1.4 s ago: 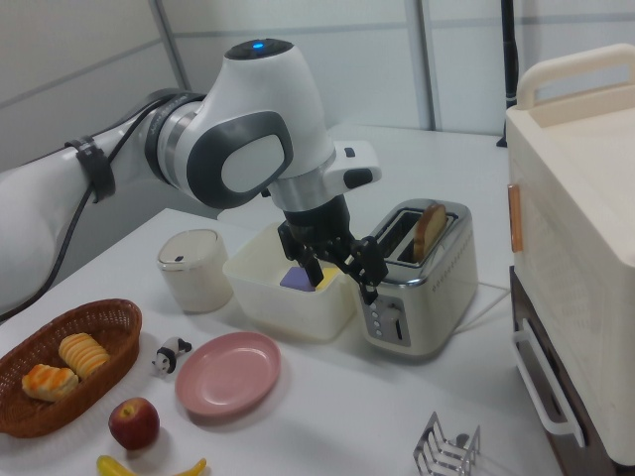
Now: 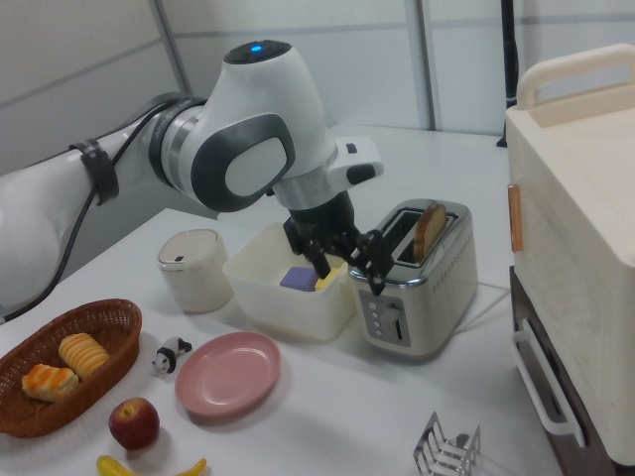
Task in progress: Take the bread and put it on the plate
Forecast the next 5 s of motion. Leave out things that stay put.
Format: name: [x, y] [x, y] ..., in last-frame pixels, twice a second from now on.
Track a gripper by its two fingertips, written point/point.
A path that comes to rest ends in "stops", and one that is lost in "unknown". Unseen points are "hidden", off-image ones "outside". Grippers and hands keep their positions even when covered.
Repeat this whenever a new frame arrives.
slice of bread: [428, 245] [428, 245] [428, 245] [428, 245] [428, 245] [428, 244] [429, 235] [430, 227] [429, 217] [404, 189] [366, 195]
gripper: [379, 291]/[329, 277] [399, 270]/[351, 254] [415, 248]/[373, 226] [426, 238]/[386, 218] [441, 241]/[401, 222] [433, 238]/[411, 228] [425, 237]/[415, 233] [423, 230]/[419, 229] [424, 202]/[420, 200] [407, 129]/[402, 126] [358, 178]/[354, 176]

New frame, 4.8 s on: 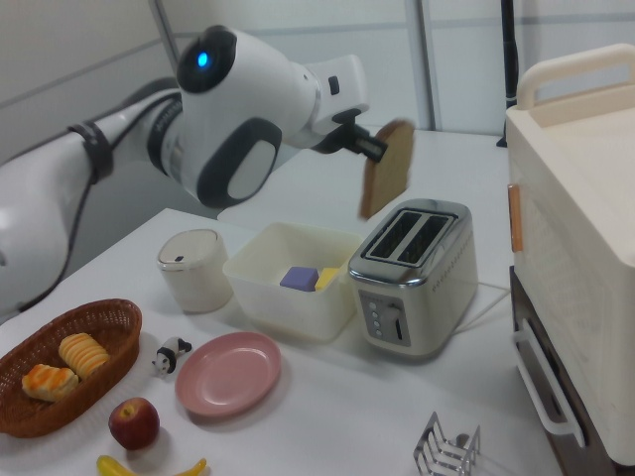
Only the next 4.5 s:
slice of bread: [387, 170] [323, 248] [285, 295] [262, 324] [243, 347] [233, 356] [231, 364] [242, 371] [248, 375] [248, 375]
gripper: [380, 151]/[376, 149] [317, 228]/[312, 226] [279, 267]/[274, 265] [260, 303]/[256, 302] [251, 316]/[247, 315] [237, 327]/[233, 326] [228, 328]/[223, 327] [236, 328]/[203, 322] [244, 323]/[201, 315] [272, 303]/[228, 293]

